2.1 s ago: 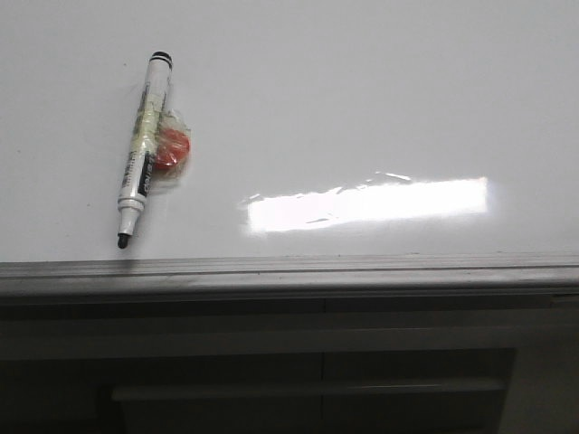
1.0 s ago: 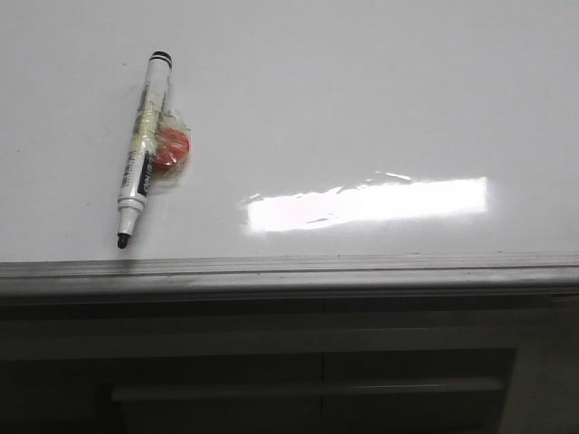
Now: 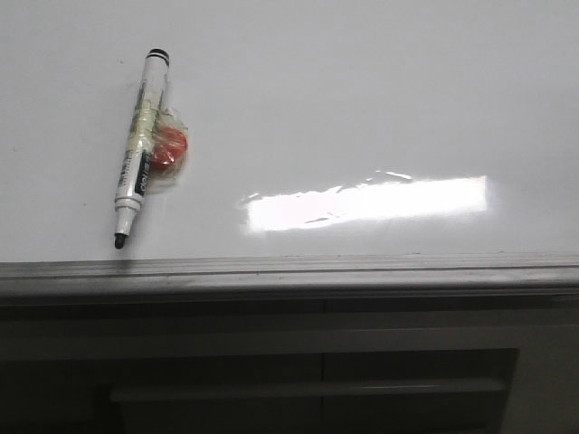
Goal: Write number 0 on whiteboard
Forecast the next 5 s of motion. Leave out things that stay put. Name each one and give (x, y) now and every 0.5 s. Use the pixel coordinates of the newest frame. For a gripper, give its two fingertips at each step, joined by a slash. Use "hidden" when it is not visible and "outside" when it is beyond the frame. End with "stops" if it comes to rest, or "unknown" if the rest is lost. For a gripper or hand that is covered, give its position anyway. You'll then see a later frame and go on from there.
white marker with taped red magnet: (142, 145) (150, 144) (147, 144) (147, 144) (221, 79) (294, 14) (279, 19) (254, 17) (254, 13) (260, 38) (266, 64)
left gripper: outside outside (96, 54)/(34, 80) (190, 110)/(174, 228) (177, 96)/(176, 198) (165, 81)/(179, 168) (147, 96)/(161, 183) (131, 100)/(145, 187) (129, 97)/(143, 183) (126, 106)/(137, 189) (119, 116)/(127, 198)
right gripper: outside outside outside outside outside outside outside (385, 95)/(366, 36) outside outside (254, 84)/(267, 44)

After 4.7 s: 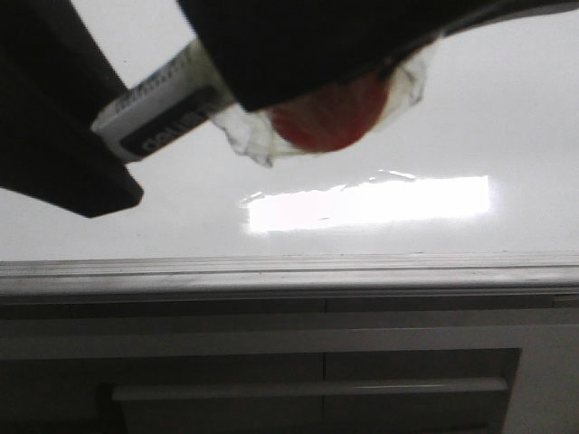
white marker with taped red magnet: (258, 59) (271, 68) (440, 37) (518, 19) (459, 22) (460, 50) (475, 84) (490, 119) (468, 106) (434, 80) (375, 57)
right gripper: (235, 81)/(253, 36) (267, 86)/(276, 50) (448, 55)/(453, 24) (527, 34)/(531, 10) (453, 30)/(459, 12) (450, 58)/(457, 40) (464, 95)/(471, 75) (478, 131)/(486, 109) (450, 117)/(459, 95) (408, 89)/(418, 67) outside

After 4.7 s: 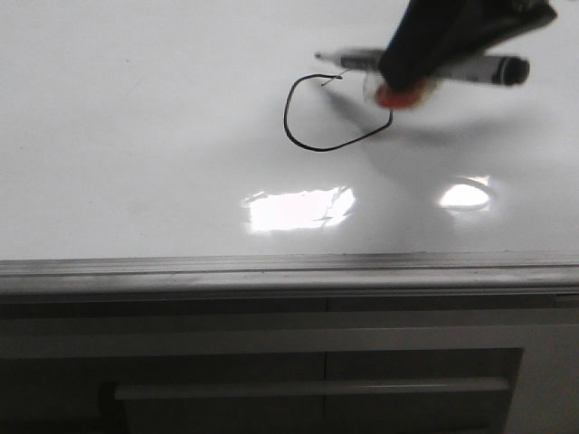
white marker with taped red magnet: (421, 70) (344, 48) (267, 26) (190, 5) (184, 11) hidden hidden hidden (151, 66) (196, 128) (198, 119)
left gripper: outside outside outside (45, 41)/(41, 99) (42, 41)/(34, 99) (62, 37)/(47, 81) (98, 31)/(73, 51) (131, 54)/(100, 62) (196, 104)/(151, 138) (270, 110)/(205, 181) (272, 91)/(209, 169)

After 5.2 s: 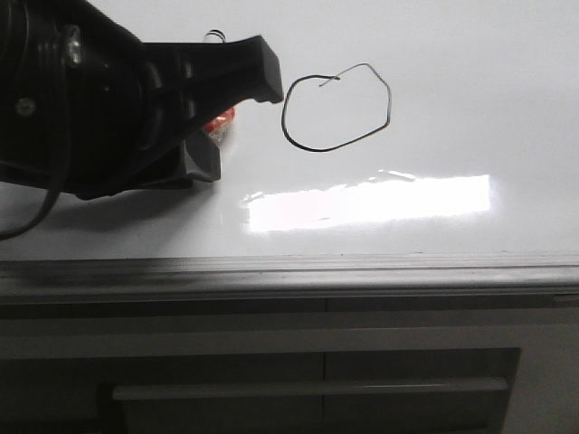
left gripper: (273, 83)/(211, 165) (282, 88)/(222, 166) (299, 74)/(267, 154) outside outside outside outside outside outside outside outside

